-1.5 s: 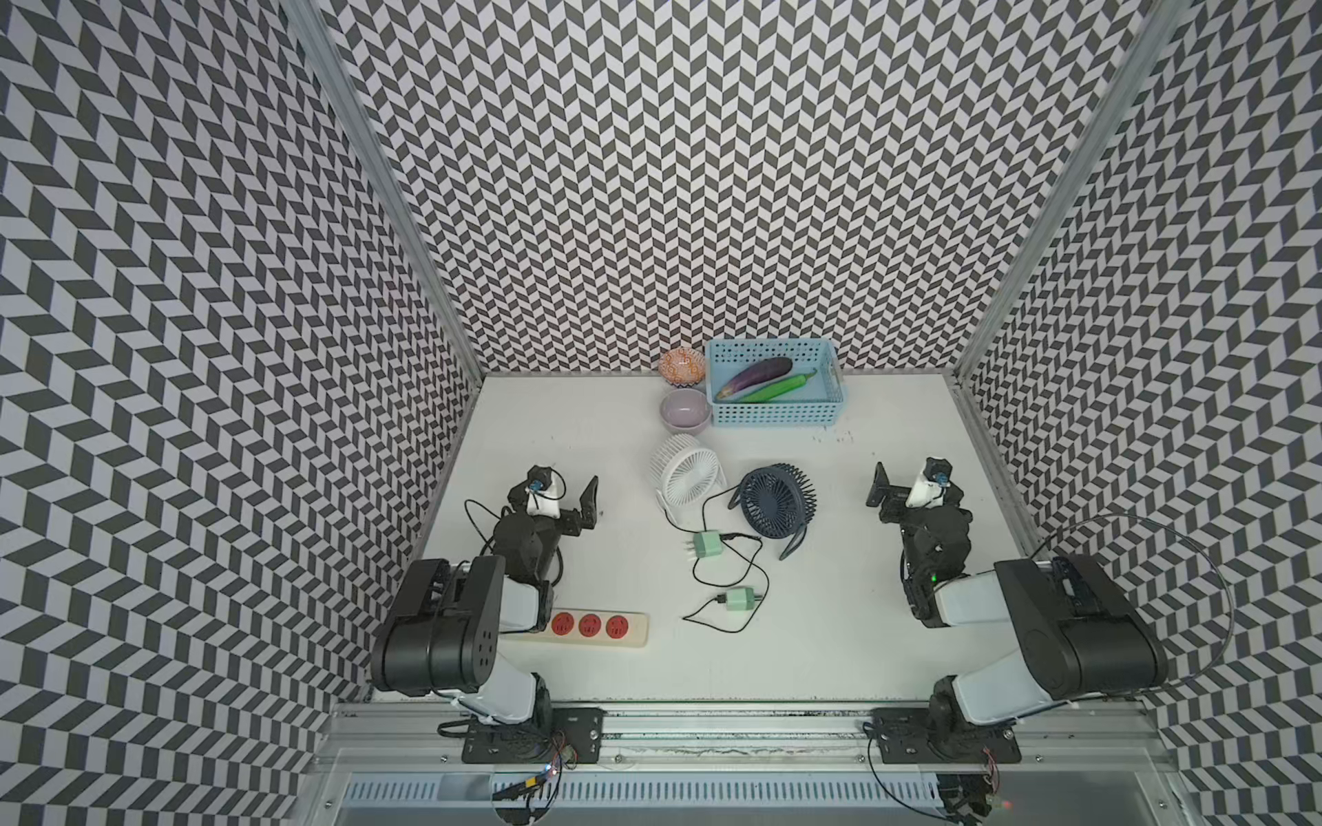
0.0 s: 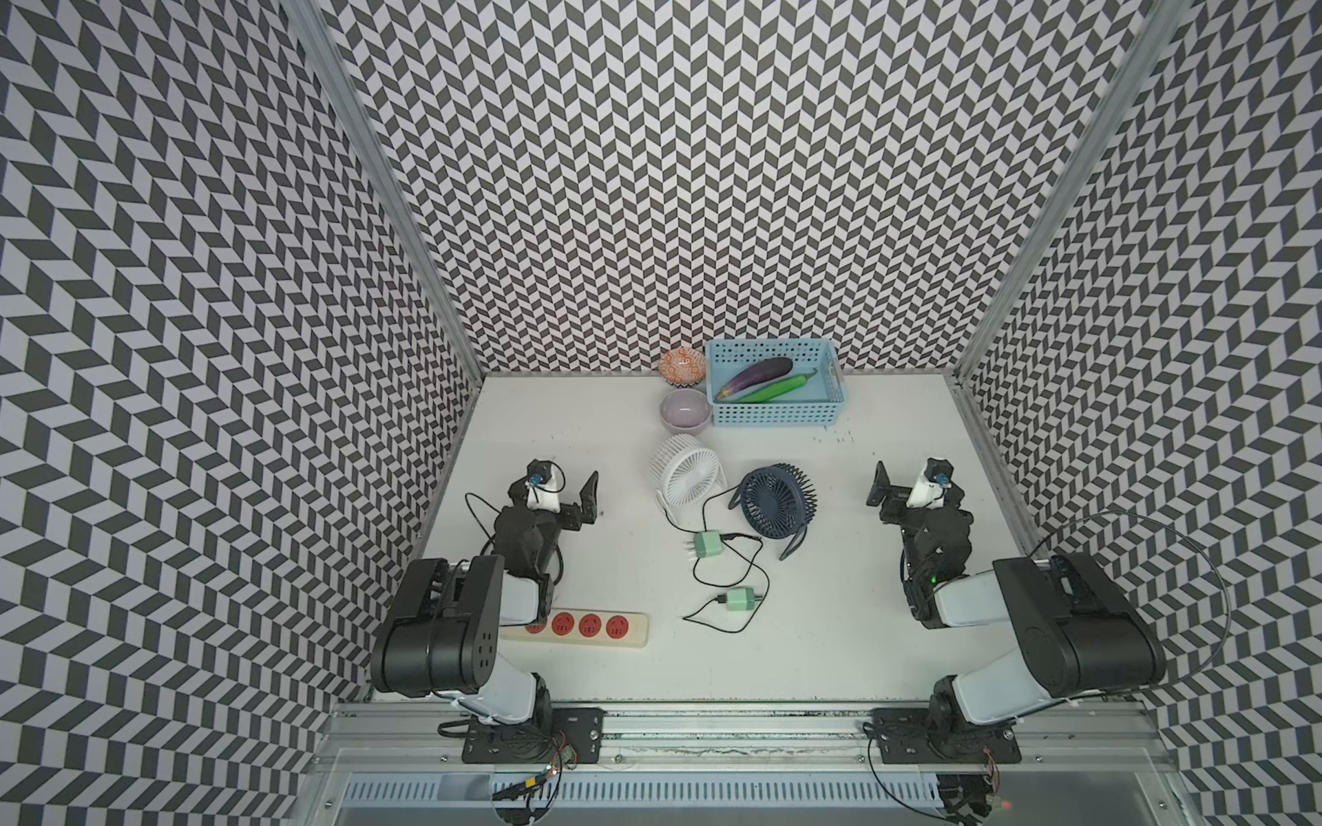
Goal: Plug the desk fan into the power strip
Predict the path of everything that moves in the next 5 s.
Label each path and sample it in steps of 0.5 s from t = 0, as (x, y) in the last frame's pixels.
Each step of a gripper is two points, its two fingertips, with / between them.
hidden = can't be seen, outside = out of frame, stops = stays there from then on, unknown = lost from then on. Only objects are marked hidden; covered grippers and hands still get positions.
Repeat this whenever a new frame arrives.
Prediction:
beige power strip with red sockets: (572, 626) (572, 626) (572, 626) (572, 626) (572, 626) (572, 626) (576, 615) (588, 588) (595, 560) stops
coiled black power cord: (529, 558) (529, 558) (529, 558) (529, 558) (529, 558) (529, 558) (535, 539) (557, 493) (585, 450) stops
robot's left gripper: (540, 469)/(591, 474) (521, 433)/(574, 430) (511, 462)/(566, 458) (519, 496)/(570, 490) (531, 512)/(579, 502) (534, 538)/(580, 523) (545, 511)/(586, 494) (574, 464)/(611, 452) (589, 432)/(625, 421) (573, 440)/(616, 430) (562, 510)/(608, 501)
robot's right gripper: (881, 463)/(936, 471) (899, 431)/(954, 444) (895, 434)/(940, 456) (865, 436)/(904, 454) (862, 448)/(904, 461) (859, 450)/(901, 461) (856, 450)/(899, 461) (853, 446)/(896, 456) stops

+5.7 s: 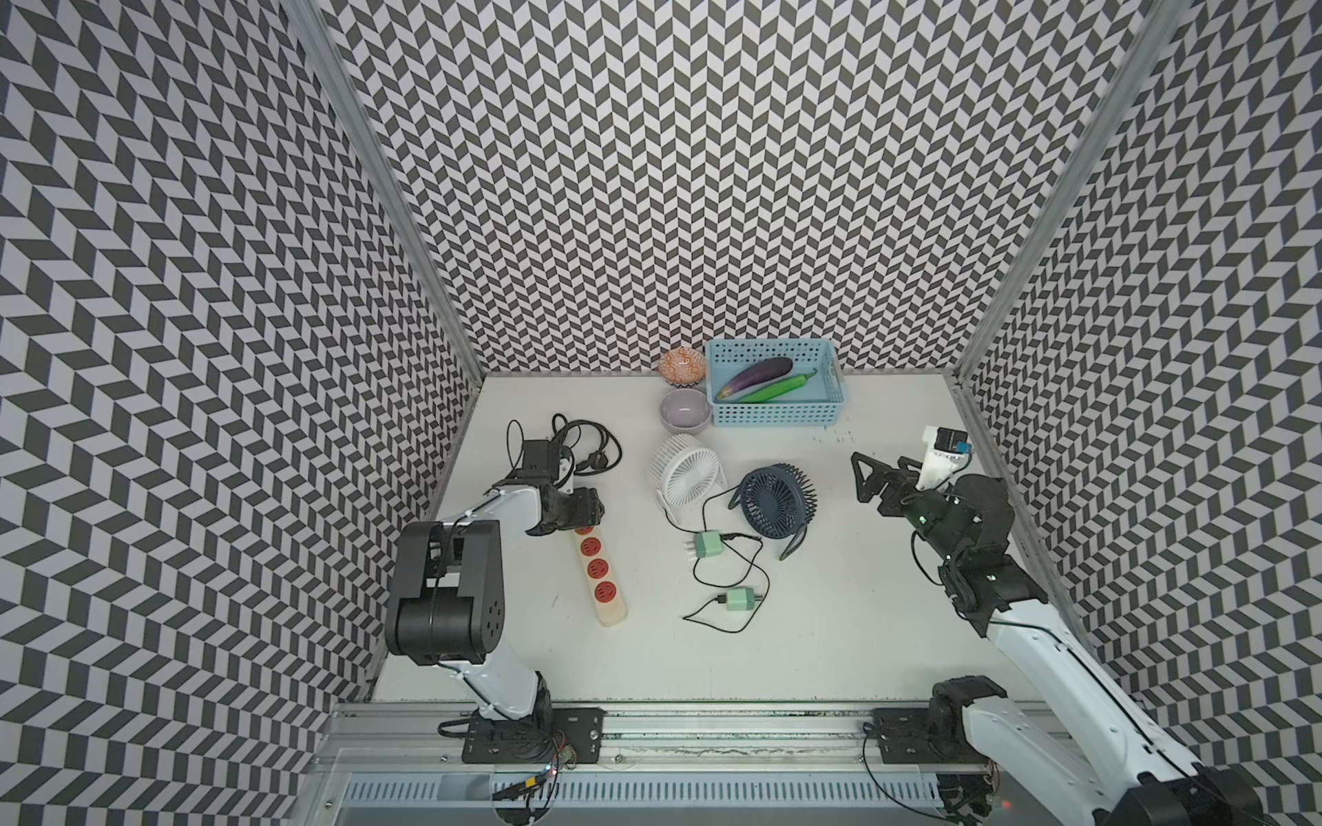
green fan plug adapter: (706, 543) (706, 543) (706, 543) (706, 543) (706, 543) (706, 543) (706, 543) (706, 543) (706, 543) (705, 540) (697, 516)
robot's left gripper: (567, 518)/(600, 512) (587, 510)/(610, 509) (581, 499)/(616, 500) (560, 480)/(611, 486) (546, 476)/(597, 480) stops
robot's right gripper: (853, 455)/(897, 460) (847, 459)/(891, 460) (824, 465)/(871, 458) (783, 465)/(826, 445) (730, 495)/(762, 453) (695, 549)/(707, 493) (698, 573)/(698, 525) (694, 562)/(694, 522) (698, 562)/(698, 529) (696, 556)/(696, 532) (687, 528)/(691, 505)

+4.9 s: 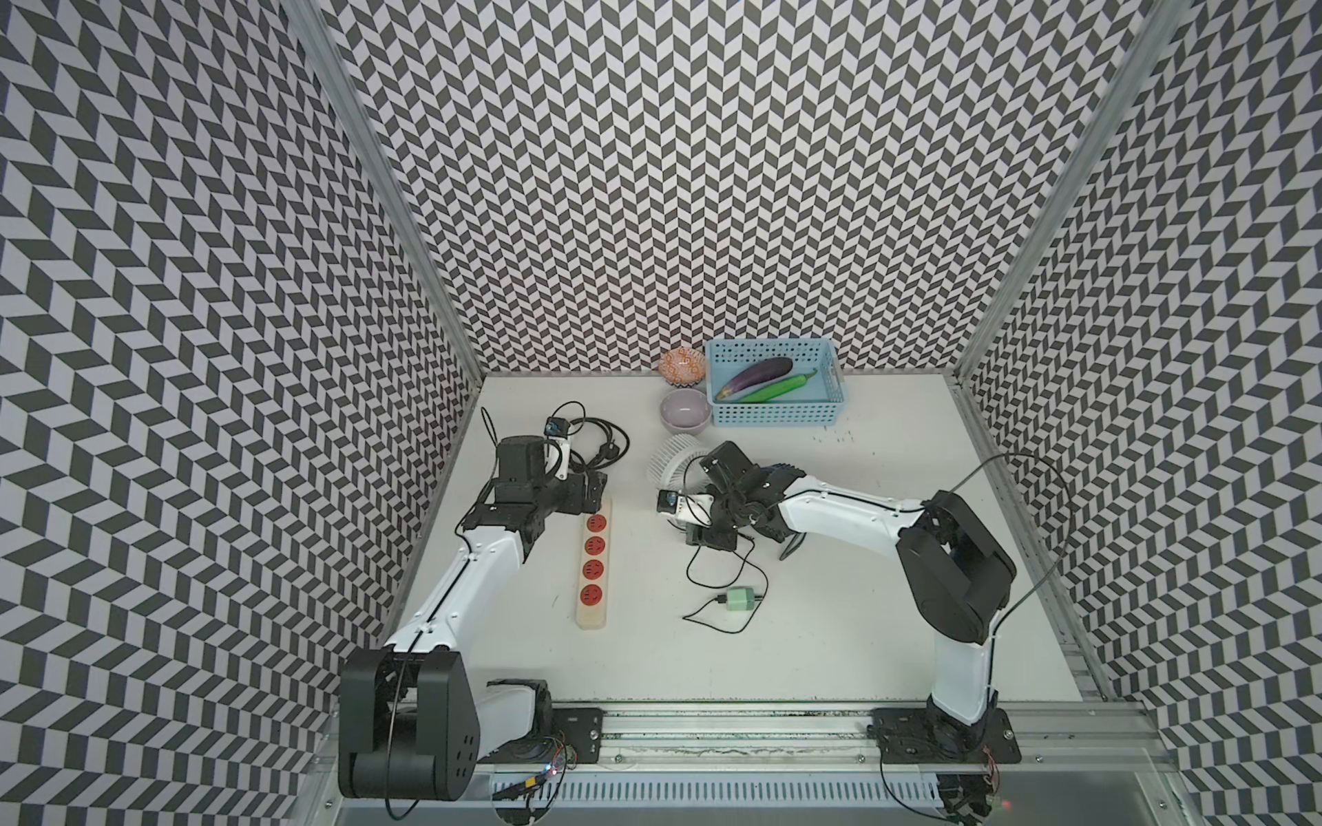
green fan plug adapter: (698, 529) (698, 468) (716, 428) (722, 440) (716, 440) (716, 440) (717, 440) (717, 443) (716, 445) (715, 446) (704, 442)
robot's left gripper: (549, 471)/(601, 479) (548, 427)/(602, 437) (575, 388)/(626, 415) (638, 375)/(672, 429) (691, 393)/(702, 459) (706, 423)/(696, 479) (710, 413)/(701, 460) (713, 421)/(704, 459) (714, 430)/(707, 456) (713, 431)/(708, 451) (701, 425)/(699, 447)
robot's right gripper: (690, 540)/(693, 517) (686, 469)/(696, 450) (718, 407)/(728, 412) (727, 423)/(729, 442) (721, 421)/(721, 443) (725, 420)/(722, 442) (723, 420)/(719, 443) (720, 426)/(716, 449) (719, 426)/(715, 450) (718, 426)/(714, 450) (735, 410)/(729, 444)

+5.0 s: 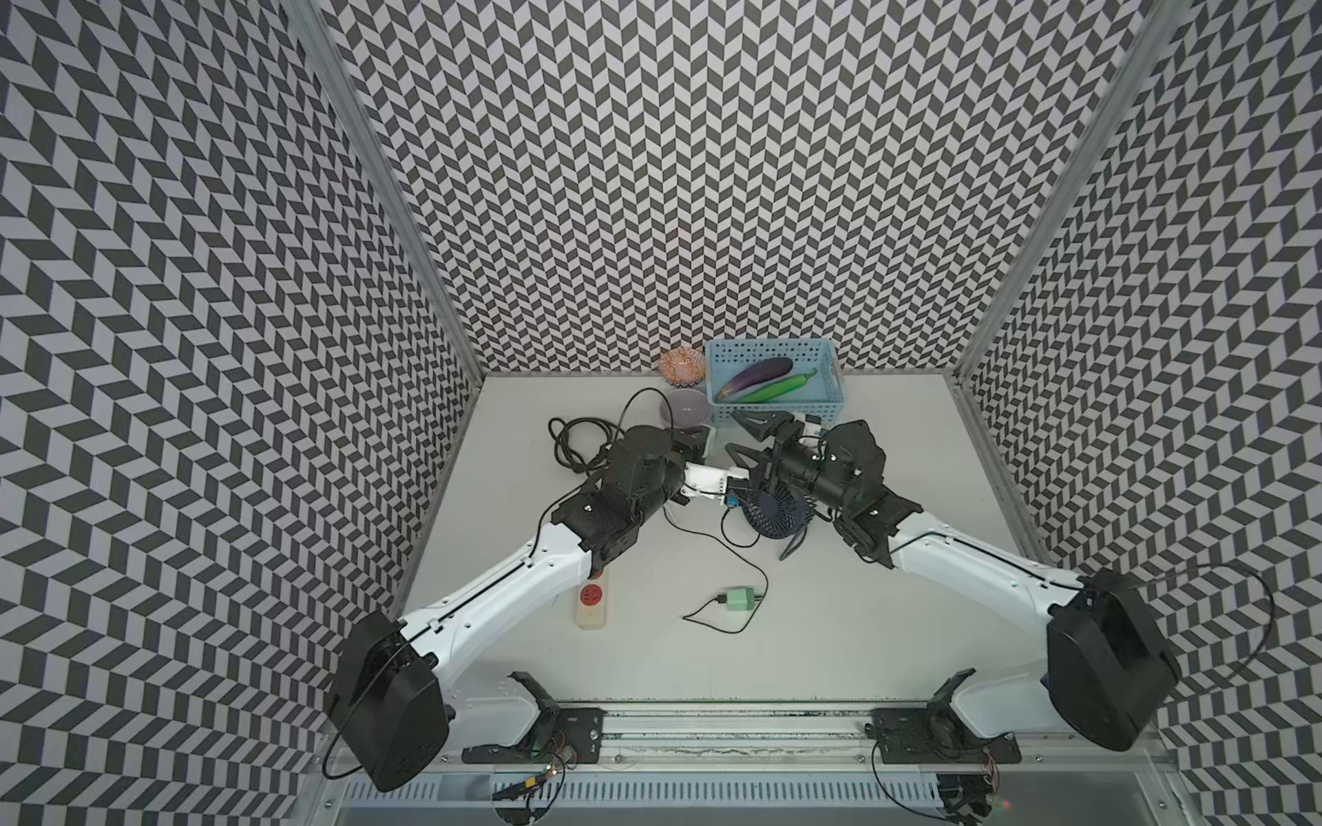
green fan plug adapter: (704, 442) (659, 401) (636, 427) (619, 455) (616, 492) (609, 508) (618, 491) (605, 566) (585, 525) (585, 517) (586, 509)
robot's left gripper: (701, 425)/(699, 447) (651, 388)/(655, 412) (637, 410)/(641, 435) (620, 432)/(622, 456) (613, 488)/(611, 510) (596, 511)/(593, 532) (616, 476)/(615, 499) (605, 553)/(601, 575) (574, 513)/(571, 535) (585, 486)/(582, 507) (586, 495)/(582, 515)
robot's right gripper: (735, 410)/(729, 444) (802, 386)/(801, 425) (846, 391)/(870, 415) (835, 432)/(883, 433) (829, 467)/(880, 459) stops

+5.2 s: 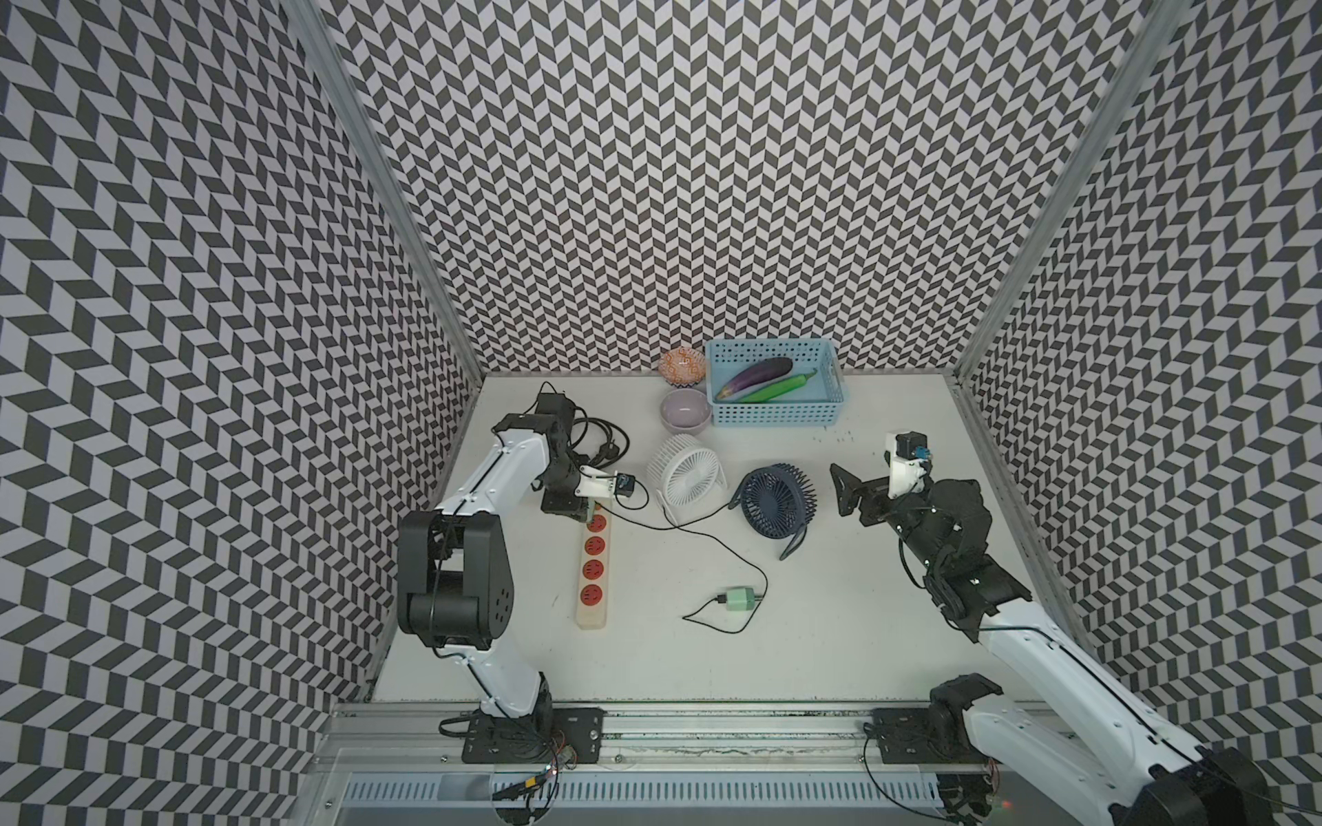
robot's right gripper: (834, 465)/(886, 454) (835, 466)/(887, 454) (835, 467)/(887, 455) (772, 497)/(808, 464) (651, 551)/(662, 507) (632, 554)/(641, 522) (650, 538)/(662, 504) (718, 507)/(743, 465) (767, 504)/(804, 464) stops

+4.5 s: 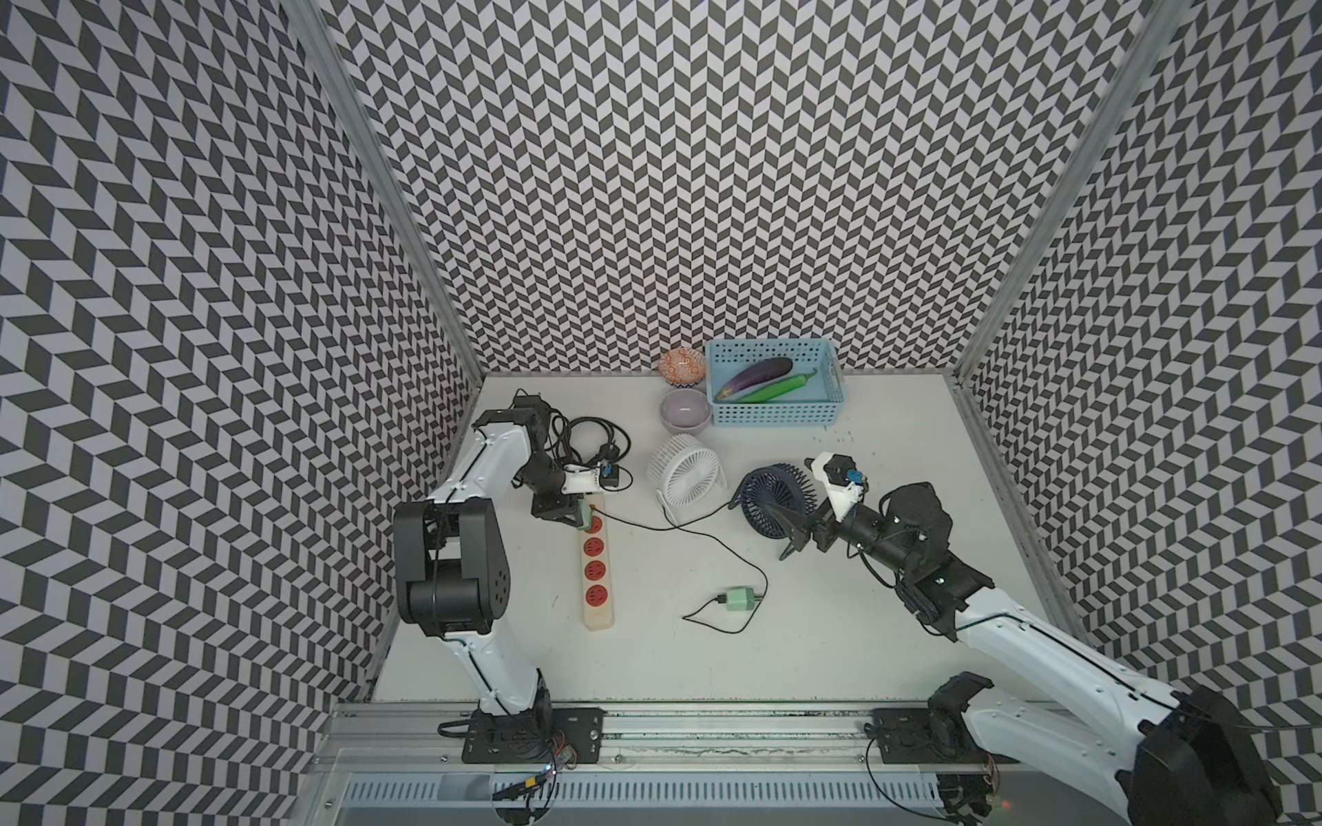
beige power strip with red sockets: (597, 560) (597, 560) (597, 560) (597, 560) (597, 560) (597, 560) (597, 559) (601, 558) (622, 560) stops
green fan plug adapter: (582, 512) (584, 512) (585, 512) (586, 512) (587, 513) (588, 516) (593, 518) (603, 516) (624, 518) stops
robot's left gripper: (579, 501)/(578, 521) (579, 503)/(579, 522) (582, 503)/(583, 522) (587, 505)/(588, 524) (585, 510)/(587, 530) (589, 514)/(590, 533) (591, 513)/(592, 533) (605, 507)/(604, 527) (624, 506)/(622, 526) (630, 489)/(628, 521) (635, 457)/(639, 501)

